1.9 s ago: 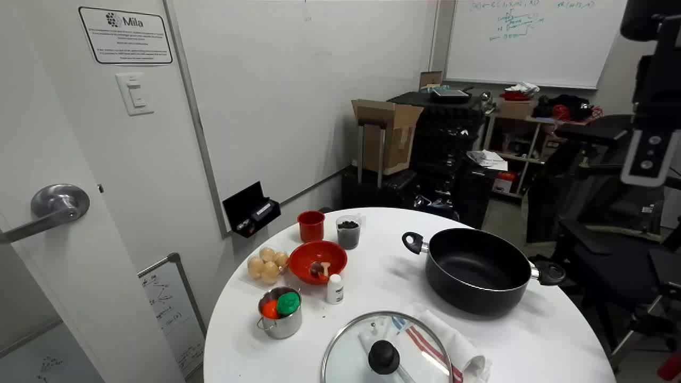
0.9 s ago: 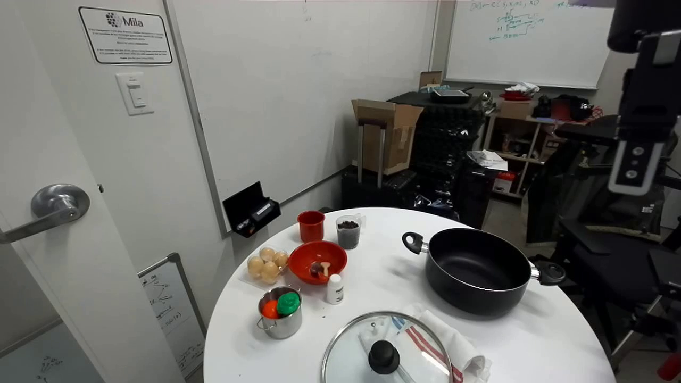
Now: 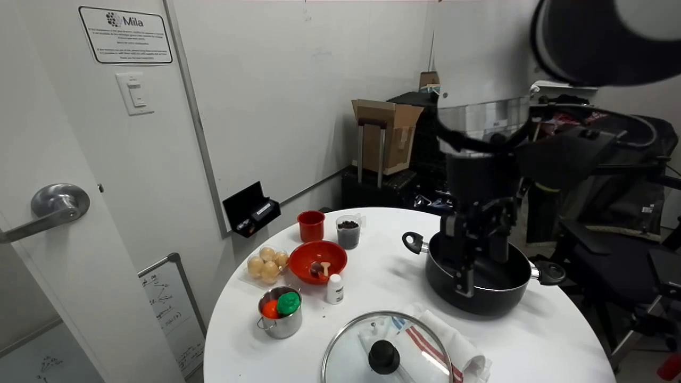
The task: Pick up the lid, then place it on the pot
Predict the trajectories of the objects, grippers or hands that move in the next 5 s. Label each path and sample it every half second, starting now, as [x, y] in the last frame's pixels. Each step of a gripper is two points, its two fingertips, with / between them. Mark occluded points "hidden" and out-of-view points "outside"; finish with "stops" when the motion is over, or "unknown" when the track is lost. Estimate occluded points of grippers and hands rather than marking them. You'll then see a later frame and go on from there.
glass lid with black knob: [386, 365] [386, 365] [386, 365] [386, 365] [386, 365] [387, 365] [387, 365] [388, 366] [390, 367] [394, 364] [395, 344]
gripper: [497, 258]/[464, 289] [444, 284]/[412, 318] [410, 301]/[378, 334] [394, 312]/[363, 344] [393, 324]/[363, 357] [396, 333]/[367, 367] [394, 339]/[375, 362] [391, 343]/[376, 361] [391, 345]/[376, 364] [397, 342]/[382, 361] [399, 321]/[383, 339]

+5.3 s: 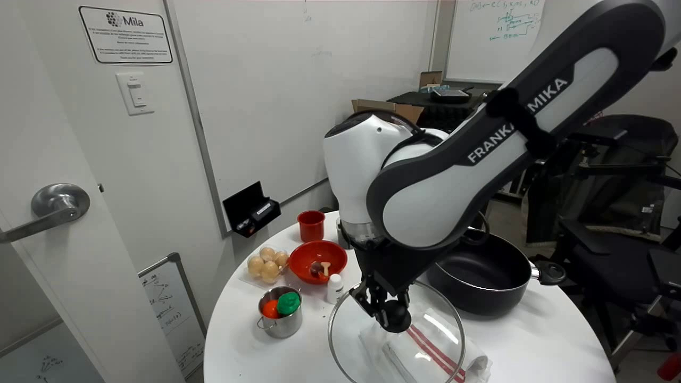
glass lid with black knob: [396, 332] [406, 316] [417, 300] [426, 285] [435, 273] [444, 263] [454, 258] [462, 256] [469, 256] [476, 257] [481, 256]
gripper: [402, 306]/[384, 321] [413, 285]/[394, 295] [426, 274]/[406, 280] [437, 266]/[417, 270] [447, 256]/[427, 257] [454, 246]/[435, 246] [466, 245]/[446, 243] [474, 244]/[455, 241] [478, 242]/[459, 238] [487, 244]/[467, 241] [493, 244]/[473, 240]

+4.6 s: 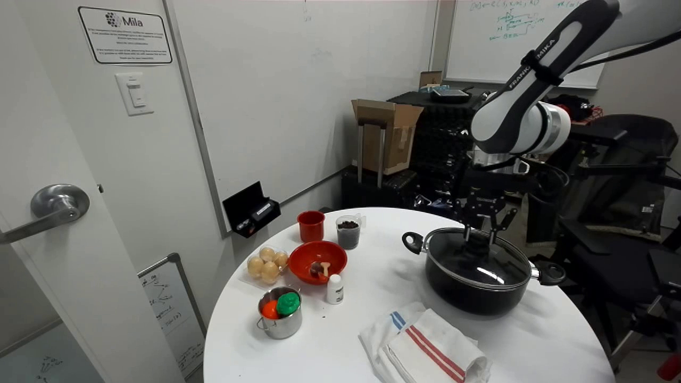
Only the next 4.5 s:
gripper: [489, 245]/[469, 241] [493, 243]/[473, 239] [493, 243]/[473, 239] [491, 244]/[471, 240] [490, 244]/[471, 240] [492, 246]/[473, 241] [495, 245]/[471, 240] [502, 239]/[465, 230] [507, 239]/[468, 230] unknown

